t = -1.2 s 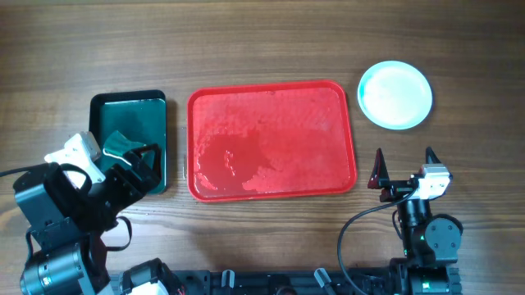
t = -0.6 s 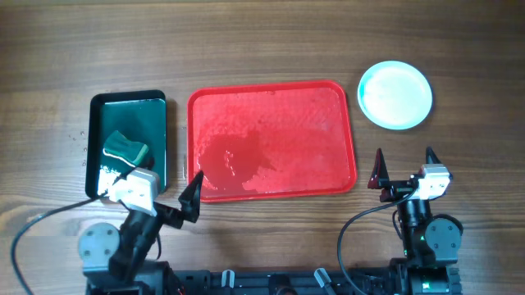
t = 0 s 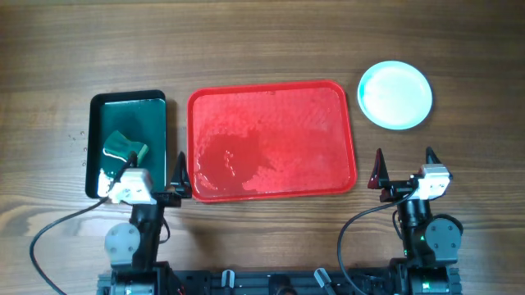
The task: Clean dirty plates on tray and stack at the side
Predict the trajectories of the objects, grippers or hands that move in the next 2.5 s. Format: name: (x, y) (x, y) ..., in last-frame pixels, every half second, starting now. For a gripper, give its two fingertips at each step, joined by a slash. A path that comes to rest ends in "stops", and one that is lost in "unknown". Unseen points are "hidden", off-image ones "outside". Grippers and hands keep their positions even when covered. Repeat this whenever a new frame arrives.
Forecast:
robot's left gripper: (136, 154)/(179, 154) (129, 158)/(174, 156) stops

